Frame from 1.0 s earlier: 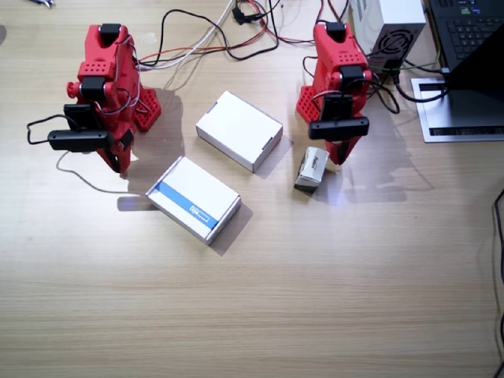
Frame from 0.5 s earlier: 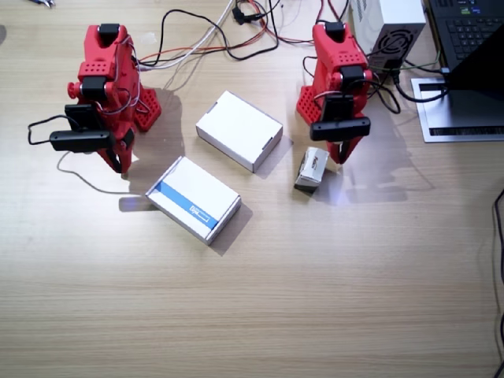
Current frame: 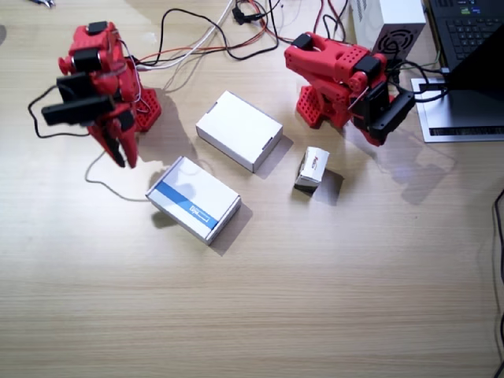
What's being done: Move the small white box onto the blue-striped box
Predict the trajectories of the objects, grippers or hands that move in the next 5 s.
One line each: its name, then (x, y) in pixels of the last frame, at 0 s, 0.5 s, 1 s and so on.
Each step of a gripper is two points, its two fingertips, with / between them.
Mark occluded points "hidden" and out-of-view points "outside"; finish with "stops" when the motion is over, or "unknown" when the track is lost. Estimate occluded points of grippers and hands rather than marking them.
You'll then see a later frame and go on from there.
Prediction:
small white box: (312, 169) (312, 169) (312, 169) (310, 169) (306, 168) (305, 168) (306, 179) (299, 183) (262, 132) (242, 114) (239, 112)
robot's left gripper: (382, 146)/(382, 146) (377, 150)/(377, 150) (377, 149)/(377, 150) (377, 149)/(377, 149) (377, 149)/(377, 149) (377, 149)/(377, 149) (376, 150)/(376, 150) (376, 150)/(376, 150) (376, 150)/(376, 150) (376, 150)/(376, 150) (354, 132)/(352, 132)
robot's right gripper: (127, 168)/(135, 168) (223, 156)/(257, 143) (286, 163)/(321, 138) (297, 201)/(329, 177) (274, 188)/(306, 166) (284, 169)/(312, 143) (286, 185)/(313, 166) (281, 182)/(294, 174) (252, 124)/(266, 116) (221, 109)/(238, 102) (200, 130)/(207, 129)

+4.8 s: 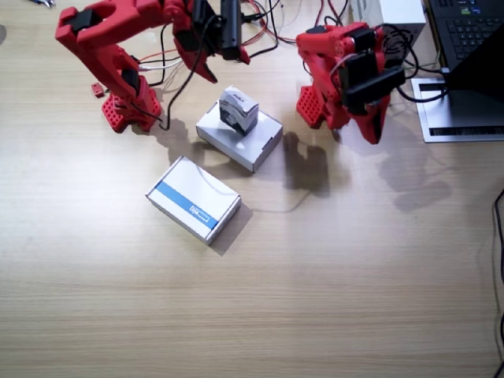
small white box: (239, 112) (239, 112) (239, 112) (239, 112) (239, 112) (242, 113) (227, 139) (215, 158) (205, 174) (198, 183) (198, 183)
robot's left gripper: (378, 145)/(378, 145) (312, 115)/(297, 114) (260, 101)/(225, 106) (255, 91)/(220, 93) (250, 100)/(213, 114) (256, 116)/(242, 125) (237, 136)/(226, 139) (214, 191)/(199, 196) (210, 175)/(179, 178) (362, 152)/(362, 152) (336, 171)/(336, 171)
robot's right gripper: (219, 82)/(246, 68) (80, 202)/(86, 209) (64, 190)/(69, 203) (68, 190)/(72, 204) (77, 193)/(84, 207) (79, 193)/(87, 207) (79, 193)/(87, 207) (80, 193)/(88, 207) (83, 193)/(92, 207) (106, 190)/(106, 190) (117, 180)/(117, 180)

